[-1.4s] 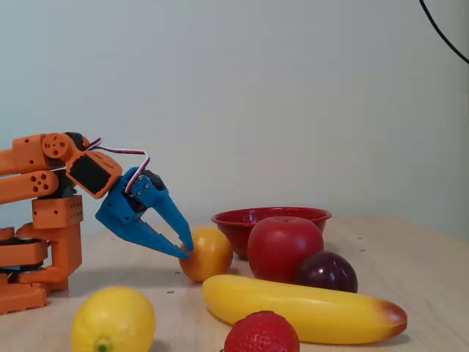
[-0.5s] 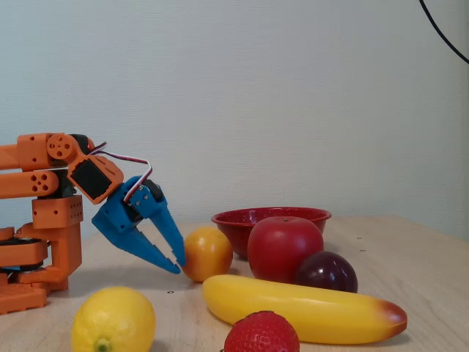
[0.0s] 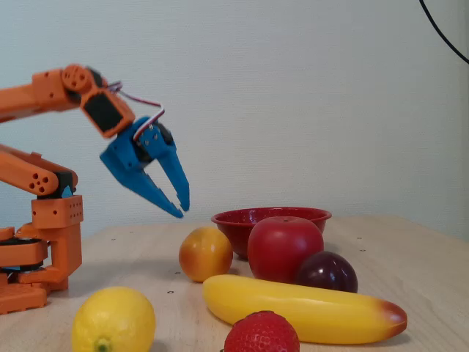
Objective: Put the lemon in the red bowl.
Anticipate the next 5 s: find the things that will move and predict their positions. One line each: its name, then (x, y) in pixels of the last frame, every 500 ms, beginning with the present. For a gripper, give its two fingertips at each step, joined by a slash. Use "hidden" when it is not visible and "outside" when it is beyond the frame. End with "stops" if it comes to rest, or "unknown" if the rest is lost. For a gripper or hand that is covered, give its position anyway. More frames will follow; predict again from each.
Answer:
blue robot gripper: (182, 217)/(186, 210) (158, 219)/(165, 213) (135, 220)/(145, 216) (107, 235)/(153, 218) (76, 258)/(180, 218) (51, 284)/(204, 222) (52, 316)/(210, 242) (50, 334)/(211, 250) (49, 349)/(209, 267) (52, 351)/(212, 276) (56, 351)/(217, 284)

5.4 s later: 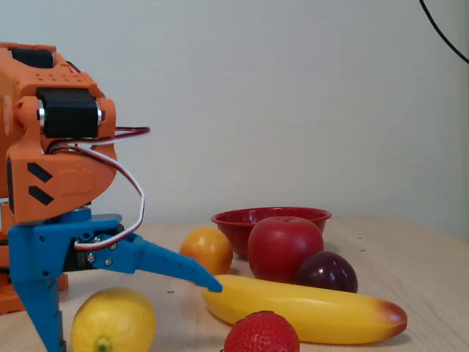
yellow lemon: (114, 326) (114, 326) (114, 326) (113, 327) (107, 328) (95, 309) (128, 220) (193, 148) (226, 151) (240, 184) (252, 212)
blue robot gripper: (60, 351)/(221, 290) (60, 351)/(214, 303) (60, 351)/(207, 314) (60, 351)/(181, 342) (60, 351)/(168, 345) (54, 333)/(151, 329) (94, 247)/(180, 237) (169, 176)/(237, 155) (210, 177)/(262, 152) (228, 206)/(268, 182) (238, 228)/(276, 207)

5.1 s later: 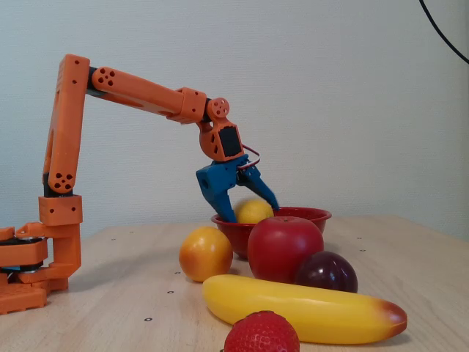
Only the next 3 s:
yellow lemon: (254, 217) (249, 232) stops
blue robot gripper: (237, 230)/(278, 210) (247, 219)/(276, 202) (240, 168)/(245, 163) (207, 185)/(213, 178) (189, 246)/(193, 238) (213, 227)/(215, 219) (196, 248)/(199, 241)

